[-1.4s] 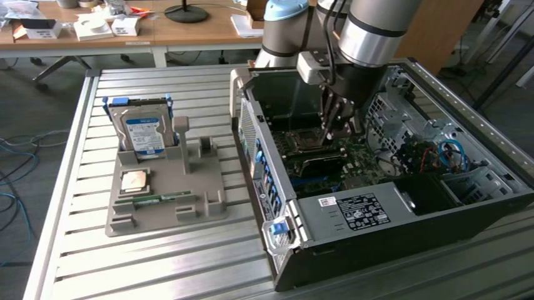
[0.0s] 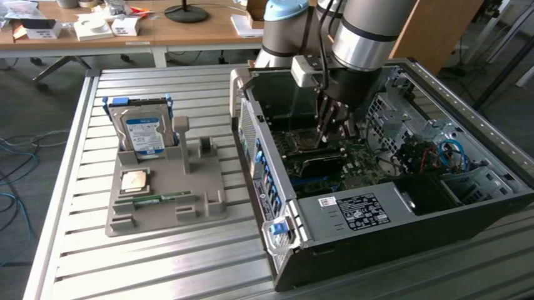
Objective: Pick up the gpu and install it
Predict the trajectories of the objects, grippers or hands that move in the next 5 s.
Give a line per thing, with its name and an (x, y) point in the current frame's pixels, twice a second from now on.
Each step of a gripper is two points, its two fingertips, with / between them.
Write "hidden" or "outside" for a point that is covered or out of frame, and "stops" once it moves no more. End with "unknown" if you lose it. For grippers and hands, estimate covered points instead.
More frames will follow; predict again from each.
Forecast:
gripper: (321, 146)/(321, 146) (321, 146)/(321, 146) (320, 149)/(320, 149) (319, 152)/(319, 152) (318, 153)/(318, 154) (316, 153)/(316, 153) (315, 155)/(315, 155) stops

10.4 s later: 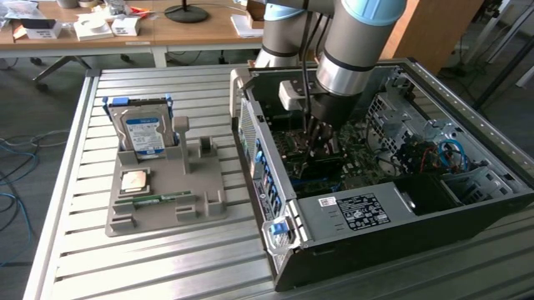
gripper: (309, 159)/(310, 160) (309, 160)/(309, 160) (309, 160)/(309, 160) (309, 158)/(309, 159) (310, 156)/(310, 157) (311, 153)/(311, 154) (312, 149)/(312, 149) (314, 145)/(314, 145) (315, 141)/(315, 141) (316, 138)/(316, 138) (317, 135)/(317, 135)

